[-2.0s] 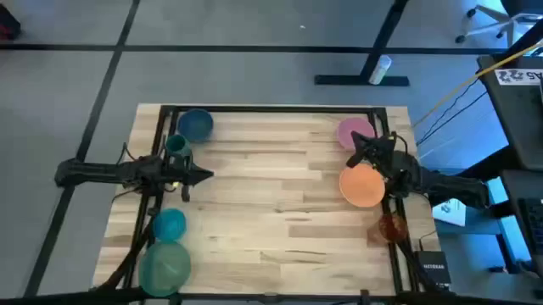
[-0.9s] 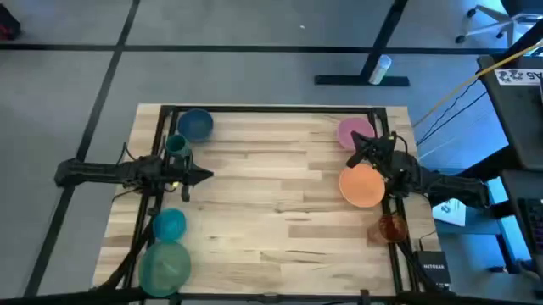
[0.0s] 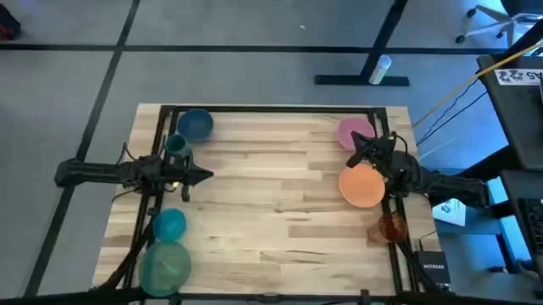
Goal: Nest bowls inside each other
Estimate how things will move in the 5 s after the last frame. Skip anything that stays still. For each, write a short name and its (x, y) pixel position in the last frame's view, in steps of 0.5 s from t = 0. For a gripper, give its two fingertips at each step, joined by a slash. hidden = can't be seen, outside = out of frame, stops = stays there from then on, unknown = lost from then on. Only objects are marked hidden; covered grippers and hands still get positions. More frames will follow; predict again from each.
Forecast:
left gripper: (214, 175)/(214, 173) (214, 174)/(214, 172) (209, 167)/(210, 163) (205, 161)/(205, 154) (193, 178)/(196, 171) (177, 210)/(184, 207) (162, 242)/(172, 243) (156, 254)/(169, 257) (158, 252)/(170, 255) (161, 251)/(167, 253) (171, 250)/(175, 251)
right gripper: (351, 133)/(353, 131) (351, 133)/(353, 131) (350, 134)/(352, 132) (349, 134)/(351, 133) (348, 136)/(349, 134) (346, 137)/(347, 136) (344, 139)/(345, 137) stops

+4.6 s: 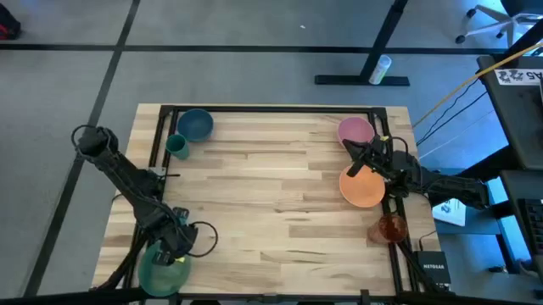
translucent green bowl: (165, 269) (177, 266) (198, 251) (232, 216) (245, 196) (251, 192) (257, 191) (262, 189) stops
left gripper: (162, 251)/(166, 252) (174, 249)/(177, 250) (193, 234)/(196, 235) (223, 200)/(226, 200) (235, 181)/(239, 181) (242, 177)/(245, 177) (248, 176)/(251, 176) (252, 175)/(255, 175) stops

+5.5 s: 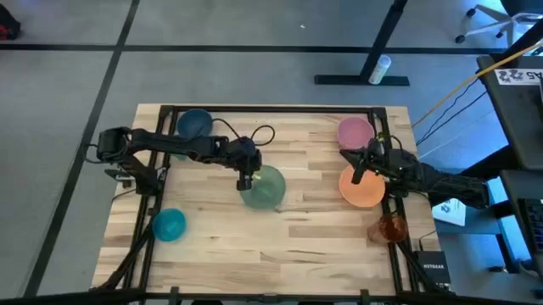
left gripper: (251, 175)/(256, 171) (261, 174)/(265, 170) (263, 171)/(266, 168) (260, 168)/(261, 165) (256, 164)/(256, 162) (254, 164)/(254, 162) stops
right gripper: (339, 152)/(340, 150) (335, 162)/(336, 161) (333, 166)/(334, 164) (334, 170)/(334, 168) (334, 173)/(335, 171) (330, 179)/(331, 175) (329, 185)/(329, 179) (334, 189)/(333, 179) (339, 192)/(336, 179) (344, 192)/(340, 180) (346, 191)/(342, 181)

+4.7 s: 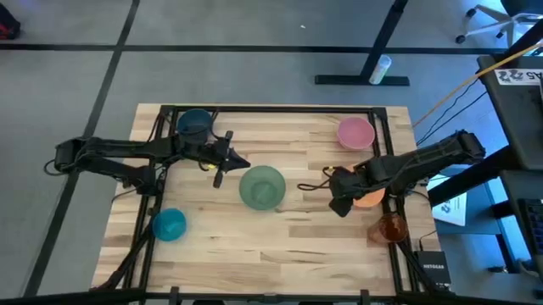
orange bowl: (362, 185) (362, 185) (362, 185) (361, 183) (352, 179) (332, 170) (308, 162) (286, 163) (275, 169) (266, 176) (269, 179)
left gripper: (250, 165)/(250, 164) (250, 165)/(250, 164) (250, 165)/(250, 164) (250, 165)/(250, 164) (245, 166)/(245, 164) (235, 167)/(235, 165) (231, 166)/(231, 164) (227, 164)/(227, 162) (225, 162)/(225, 161) stops
right gripper: (345, 191)/(341, 180) (346, 191)/(342, 182) (345, 190)/(343, 184) (343, 188)/(341, 185) (335, 185)/(334, 181) (317, 177)/(315, 174) (294, 170)/(292, 166) (272, 171)/(271, 168) (262, 178)/(260, 174) (254, 186)/(252, 182) (255, 186)/(254, 182)

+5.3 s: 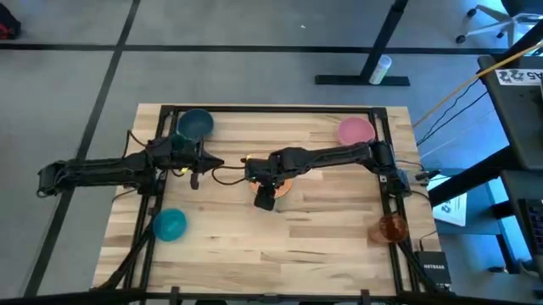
left gripper: (224, 163)/(224, 161) (225, 161)/(225, 159) (224, 158)/(224, 156) (224, 157)/(224, 155) (219, 150)/(219, 146) (212, 141)/(213, 134) (202, 138)/(207, 127) (196, 139)/(203, 127) (195, 140)/(202, 129) (194, 141)/(201, 130) (195, 139)/(198, 134)
right gripper: (256, 183)/(255, 180) (258, 182)/(257, 173) (266, 177)/(266, 166) (282, 165)/(282, 154) (295, 162)/(295, 151) (307, 163)/(305, 152) (311, 162)/(310, 152) stops

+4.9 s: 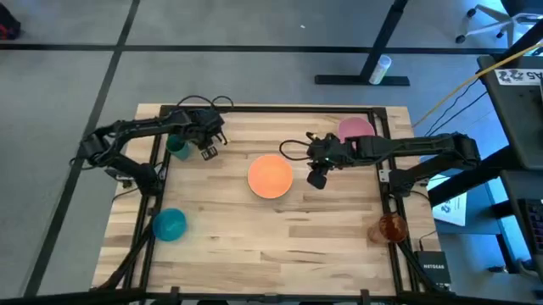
dark blue bowl: (195, 125) (196, 125) (203, 124) (213, 127) (224, 133) (239, 143) (254, 154) (266, 163) (269, 166) (271, 170) (272, 173)
left gripper: (195, 139)/(199, 134) (195, 137)/(198, 135) (201, 137)/(204, 135) (208, 141)/(210, 138) (216, 146)/(218, 144) (230, 157)/(232, 154) (244, 167)/(245, 164) (255, 176)/(257, 173) (258, 179)/(260, 177) (261, 182)/(263, 180) (264, 185)/(266, 182)
right gripper: (312, 163)/(311, 152) (312, 162)/(311, 152) (312, 162)/(311, 152) (313, 162)/(311, 152) (314, 161)/(313, 149) (317, 156)/(322, 138) (320, 151)/(331, 127) (323, 147)/(339, 119) stops

